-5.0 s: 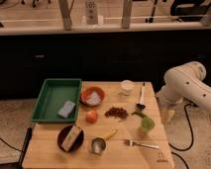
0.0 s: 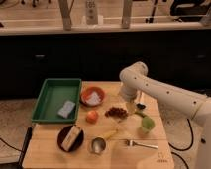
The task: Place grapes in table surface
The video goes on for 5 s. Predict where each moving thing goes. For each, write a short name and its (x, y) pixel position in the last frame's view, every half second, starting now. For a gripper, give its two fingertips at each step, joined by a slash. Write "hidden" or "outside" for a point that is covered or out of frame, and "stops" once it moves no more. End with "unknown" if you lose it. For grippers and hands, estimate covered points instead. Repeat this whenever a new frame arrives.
robot's right gripper: (130, 115)/(119, 97) (129, 116)/(118, 99) (127, 117)/(116, 100) (126, 119)/(115, 103) (126, 120)/(115, 104) (126, 121)/(116, 105) (126, 121)/(116, 105) (126, 122)/(116, 106) (126, 122)/(115, 106) (126, 122)/(116, 107) (124, 119)/(118, 111)

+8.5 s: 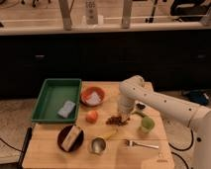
bunch of red grapes: (118, 121) (117, 120) (116, 118) (116, 115) (116, 111) (116, 110) (117, 111) (117, 115) (117, 117) (116, 118) (116, 120)
robot's right gripper: (125, 124)/(117, 115) (123, 122)/(118, 116) (120, 117)/(119, 116) (120, 114)/(119, 113) (119, 111)/(118, 110) (120, 109)/(118, 108) (121, 111)/(120, 110) (121, 115)/(120, 114) (121, 117)/(120, 116) (121, 119)/(118, 117) (125, 124)/(113, 112)

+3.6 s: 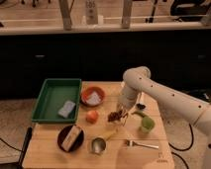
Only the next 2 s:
bunch of red grapes: (117, 116) (117, 117) (116, 119) (116, 120) (116, 121)
robot's right gripper: (121, 115)/(120, 114) (120, 117)/(119, 116) (121, 121)/(117, 116) (126, 124)/(112, 111) (127, 124)/(111, 109)

